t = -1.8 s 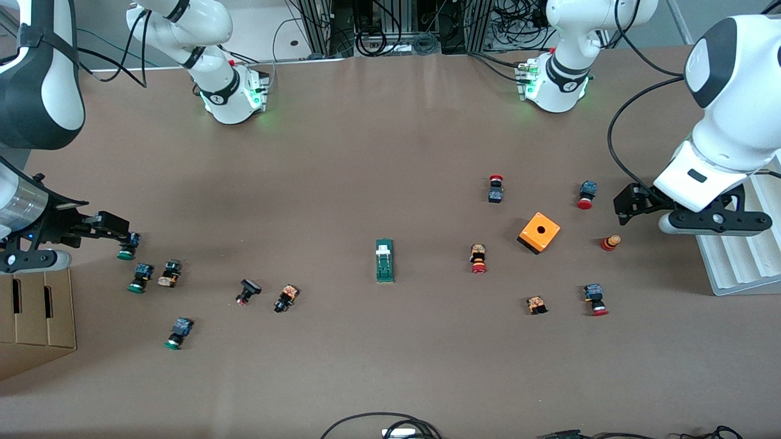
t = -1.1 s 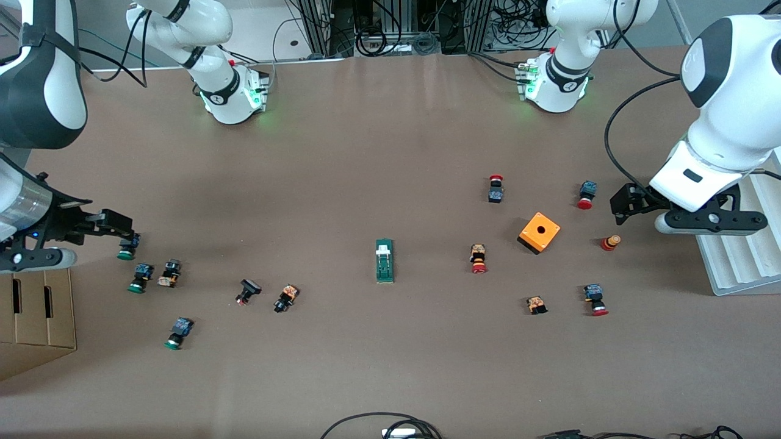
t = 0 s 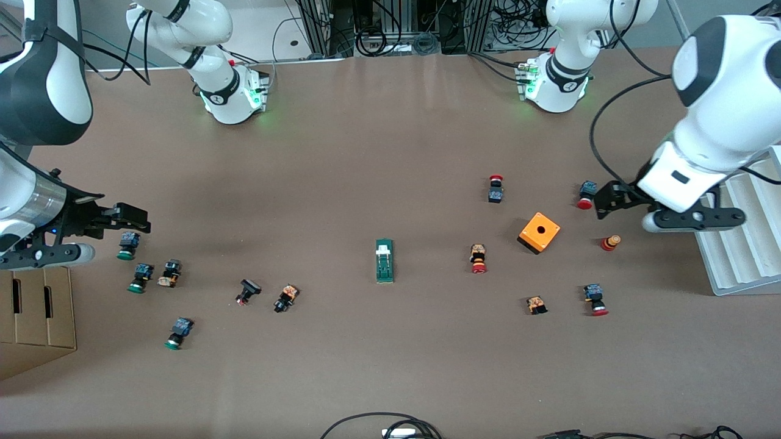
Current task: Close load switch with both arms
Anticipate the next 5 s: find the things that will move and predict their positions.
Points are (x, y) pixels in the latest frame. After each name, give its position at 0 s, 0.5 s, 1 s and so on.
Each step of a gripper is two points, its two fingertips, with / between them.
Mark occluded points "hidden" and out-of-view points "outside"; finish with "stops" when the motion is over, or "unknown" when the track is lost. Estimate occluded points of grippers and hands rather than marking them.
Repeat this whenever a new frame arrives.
robot's left gripper: (600, 215)/(648, 213) (527, 198)/(573, 193) (454, 177)/(497, 168) (409, 170)/(449, 160) (377, 171)/(415, 163) (351, 176)/(387, 169) (345, 182)/(380, 176) (350, 193)/(383, 188) (360, 220)/(391, 216) (369, 231)/(399, 228) (370, 233)/(400, 230)
robot's right gripper: (104, 235)/(148, 229) (120, 230)/(164, 222) (153, 228)/(195, 217) (159, 230)/(201, 218) (170, 235)/(210, 223) (178, 249)/(217, 237) (185, 257)/(222, 246) (186, 249)/(223, 238) (199, 246)/(233, 238) (214, 244)/(249, 239) (234, 241)/(268, 238)

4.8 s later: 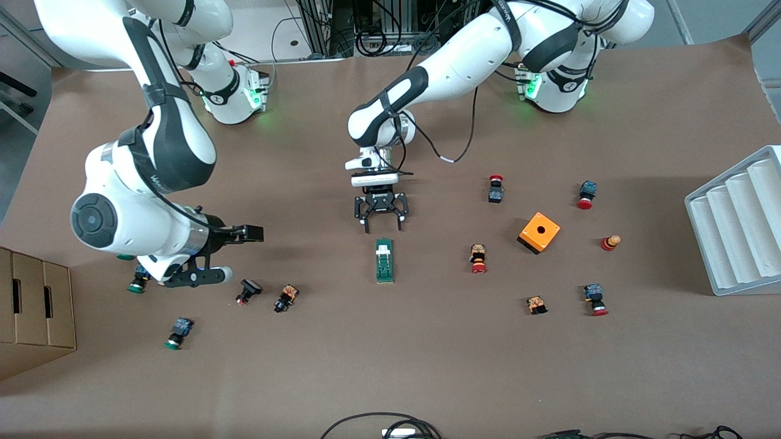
robot's right gripper: (226, 241)/(261, 238) (255, 239)/(289, 238) (285, 231)/(319, 234) (307, 228)/(340, 232) (322, 239)/(356, 231) (331, 253)/(362, 240) (339, 258)/(367, 243) (347, 267)/(371, 250) (353, 268)/(374, 250) (359, 260)/(378, 242) (361, 259)/(379, 241)

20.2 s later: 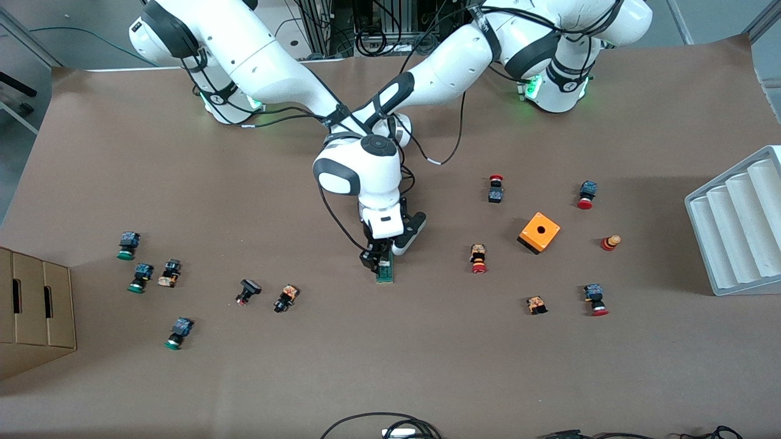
robot's right gripper: (376, 272)/(385, 261) (376, 273)/(385, 262) (376, 276)/(385, 265) (376, 279)/(385, 268) (375, 282)/(384, 271) (374, 285)/(383, 274) stops

